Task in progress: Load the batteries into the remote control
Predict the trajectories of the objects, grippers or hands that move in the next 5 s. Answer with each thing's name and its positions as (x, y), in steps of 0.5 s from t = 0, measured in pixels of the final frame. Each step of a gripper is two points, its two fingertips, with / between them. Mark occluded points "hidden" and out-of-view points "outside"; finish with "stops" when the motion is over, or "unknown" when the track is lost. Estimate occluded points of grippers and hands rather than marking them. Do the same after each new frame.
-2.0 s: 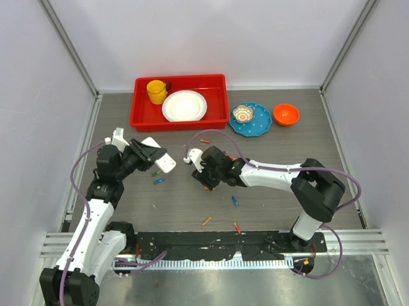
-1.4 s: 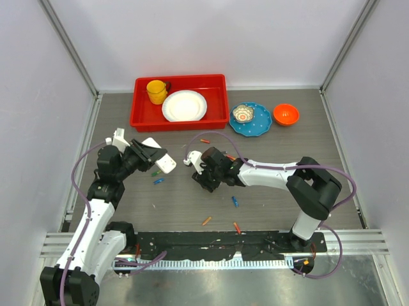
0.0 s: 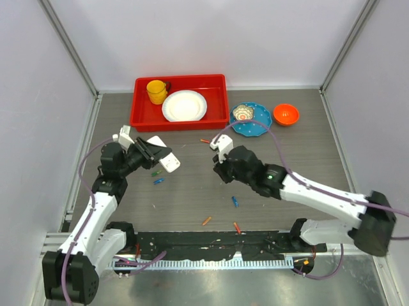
white remote control: (164, 154) (189, 161) (206, 172) (208, 178) (207, 180) stops
orange battery: hidden hidden hidden (203, 195) (202, 197) (202, 197) hidden hidden hidden hidden (179, 221)
robot's left gripper: (169, 151)/(170, 149) (201, 163)/(202, 162) (216, 172)/(216, 171) (217, 180)/(218, 179) (216, 183)/(217, 182) (216, 184)/(217, 183) (216, 184)/(217, 183) (215, 183)/(215, 182) stops
robot's right gripper: (215, 169)/(216, 168) (207, 180)/(208, 177) (202, 192)/(202, 189) (198, 196)/(198, 193) (197, 196)/(197, 193) (196, 198)/(196, 195) (195, 200)/(195, 197) (196, 199)/(196, 196) (196, 201)/(197, 197) (197, 204)/(198, 196) (197, 202)/(199, 194)

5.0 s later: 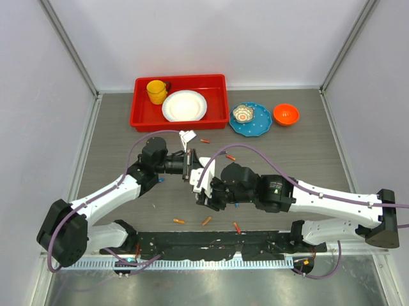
white remote control: (204, 179) (199, 174) (192, 172) (184, 169) (180, 172) stops
robot's left gripper: (215, 181)/(216, 180) (207, 174)/(209, 174) (196, 171)/(197, 171) (190, 165)/(192, 164) (187, 168)/(188, 167) (186, 170)/(187, 169) (187, 170)/(188, 170) (186, 170)/(187, 169) (186, 168)/(187, 167) (188, 170)/(190, 170) (188, 171)/(190, 171)
robot's right gripper: (198, 202)/(199, 193) (205, 190)/(215, 169) (219, 180)/(239, 168) (213, 199)/(228, 188) (206, 223)/(220, 207) (201, 224)/(214, 209) (202, 225)/(213, 213) (206, 217)/(215, 210) (217, 177)/(228, 177) (208, 179)/(222, 179) (207, 175)/(222, 171)

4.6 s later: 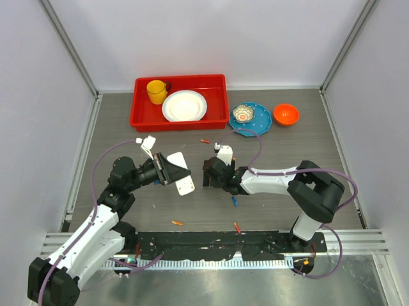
white remote control: (181, 173) (181, 174) (181, 176) (180, 178) (180, 178) (183, 175) (190, 169) (198, 173) (200, 178) stops
robot's left gripper: (189, 171)/(190, 171) (188, 171)/(190, 171) (190, 174)/(190, 175) (190, 175)/(190, 176) (190, 175)/(190, 176) (191, 175)/(191, 175) (198, 167)/(199, 166) (210, 176)/(210, 175) (209, 179)/(210, 179) stops
robot's right gripper: (206, 179)/(223, 178) (206, 175)/(218, 168) (208, 184)/(214, 177) (209, 183)/(214, 178) (209, 181)/(212, 178) (213, 172)/(214, 171) (216, 172)/(217, 171) (205, 192)/(205, 190) (193, 196)/(194, 195) (189, 195)/(189, 194) (189, 194)/(189, 193)

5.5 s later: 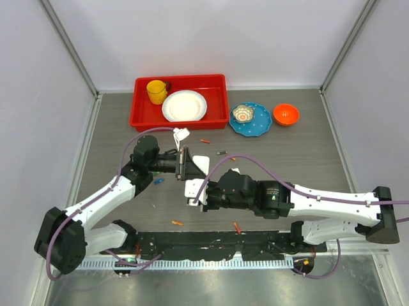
white remote control: (199, 178) (199, 178) (199, 177) (199, 176) (200, 175) (201, 175) (201, 173) (201, 165) (201, 161) stops
orange battery: hidden hidden hidden hidden hidden hidden (201, 190) (204, 183) (205, 179) (205, 178) hidden
robot's left gripper: (209, 180)/(209, 180) (209, 179)/(210, 179) (209, 179)/(210, 179) (209, 177)/(210, 177) (209, 178)/(210, 178) (210, 178)/(210, 178) (211, 173)/(211, 173) (210, 164)/(211, 164) (211, 160)/(211, 159) stops
robot's right gripper: (191, 195)/(191, 192) (191, 197)/(192, 189) (191, 197)/(192, 189) (191, 200)/(193, 187) (190, 198)/(194, 180) (191, 197)/(196, 176) (204, 177)/(219, 158) (209, 169)/(226, 161) (200, 182)/(213, 174) (197, 181)/(211, 172) (196, 180)/(211, 171)

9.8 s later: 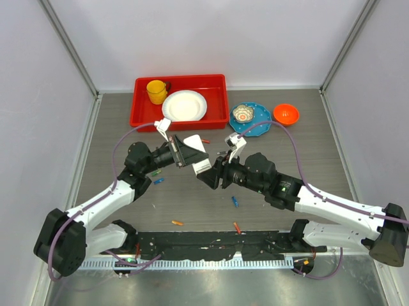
white remote control: (197, 156) (197, 156) (198, 158) (199, 162) (199, 164) (199, 164) (199, 161) (199, 160) (198, 161) (197, 163) (195, 166)
orange battery: hidden hidden hidden hidden hidden hidden (204, 177) hidden hidden hidden (199, 184)
robot's right gripper: (199, 175)/(207, 170) (198, 174)/(206, 169) (199, 177)/(207, 173) (199, 180)/(208, 175) (198, 182)/(210, 176) (197, 183)/(210, 176) (202, 176)/(214, 172) (201, 176)/(213, 173) (200, 176)/(209, 173) (201, 174)/(213, 170) (224, 156)/(241, 154)

